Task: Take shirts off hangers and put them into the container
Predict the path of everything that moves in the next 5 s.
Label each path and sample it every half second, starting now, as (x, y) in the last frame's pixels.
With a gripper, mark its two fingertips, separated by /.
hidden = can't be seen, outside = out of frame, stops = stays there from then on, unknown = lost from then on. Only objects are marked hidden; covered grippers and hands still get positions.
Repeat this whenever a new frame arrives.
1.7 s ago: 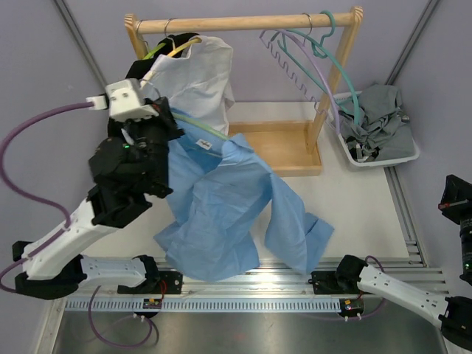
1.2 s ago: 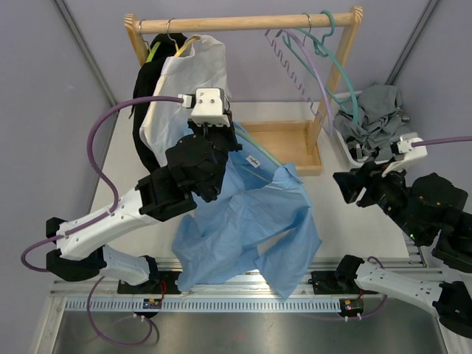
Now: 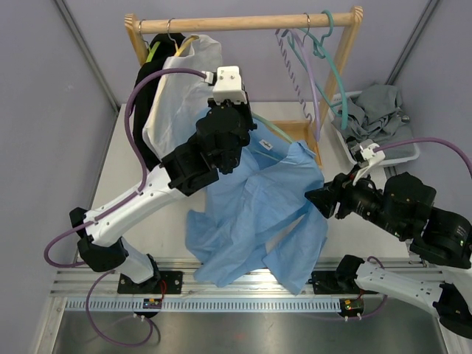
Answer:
light blue shirt: (253, 204) (255, 197) (257, 190) (262, 200) (269, 220) (270, 224) (271, 228) stops
pale green hanger: (262, 139) (258, 125) (254, 110) (253, 131) (255, 174) (244, 185) (227, 197) (263, 218) (275, 216) (275, 205) (273, 183)
robot's left gripper: (243, 98)/(243, 98) (227, 74)/(227, 74) (219, 66)/(219, 65) (201, 73)/(201, 73) (238, 135)/(238, 135) (235, 127)/(235, 126) (230, 137)/(230, 137) (275, 177)/(275, 177) (279, 169)/(280, 169) (278, 160)/(278, 161) (256, 148)/(288, 165)
robot's right gripper: (306, 192)/(317, 186) (319, 189)/(319, 189) (322, 185)/(322, 185) (321, 185)/(321, 185) (321, 192)/(321, 192) (313, 193)/(313, 193) (300, 217)/(319, 210) (298, 200)/(314, 188) (288, 200)/(303, 189) (287, 208)/(292, 205) (293, 205)/(294, 204)

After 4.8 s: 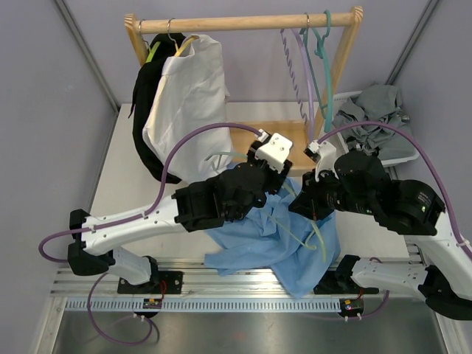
light blue shirt: (274, 228) (274, 227) (274, 226) (274, 226) (274, 226) (274, 226) (274, 226) (274, 226) (267, 226) (254, 226) (247, 226)
pale green hanger: (274, 198) (271, 160) (267, 122) (268, 90) (280, 61) (271, 63) (271, 73) (270, 74) stops
robot's left gripper: (271, 154)/(286, 164) (204, 152)/(242, 163) (187, 176)/(223, 183) (186, 189)/(220, 197) (186, 192)/(219, 200) (186, 192)/(219, 200) (186, 192)/(219, 200) (187, 193)/(220, 201) (193, 197)/(226, 206) (193, 200)/(225, 209) (192, 201)/(223, 209)
robot's right gripper: (292, 206)/(294, 205) (299, 187)/(300, 186) (279, 133)/(281, 133) (278, 97)/(280, 96) (286, 76)/(289, 75) (275, 78)/(278, 78) (259, 113)/(291, 105) (289, 200)/(318, 193) (278, 224)/(304, 224) (245, 216)/(269, 214) (240, 219)/(263, 216)

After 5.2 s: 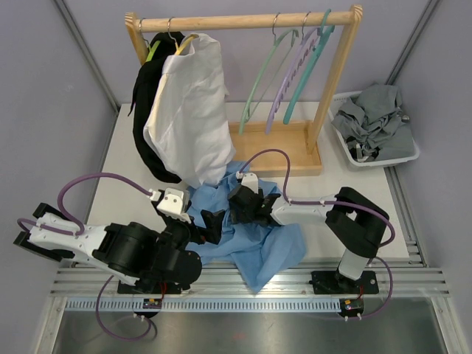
light blue shirt: (244, 226) (262, 226) (309, 205) (370, 159) (397, 103) (393, 82) (383, 94) (373, 107) (372, 117) (374, 126) (372, 129)
robot's left gripper: (191, 202)/(222, 210) (191, 202)/(222, 210) (194, 201)/(226, 210) (198, 201)/(229, 212) (196, 200)/(225, 211) (189, 198)/(217, 209) (181, 195)/(209, 204) (184, 199)/(212, 208) (188, 202)/(215, 211) (195, 205)/(222, 215) (189, 201)/(216, 211)
robot's right gripper: (236, 216)/(253, 213) (268, 209)/(268, 209) (332, 186)/(332, 186) (394, 129)/(394, 129) (435, 51)/(435, 51) outside outside (366, 103)/(366, 103) (363, 135)/(363, 135) (354, 129)/(372, 143) (374, 103)/(397, 122)

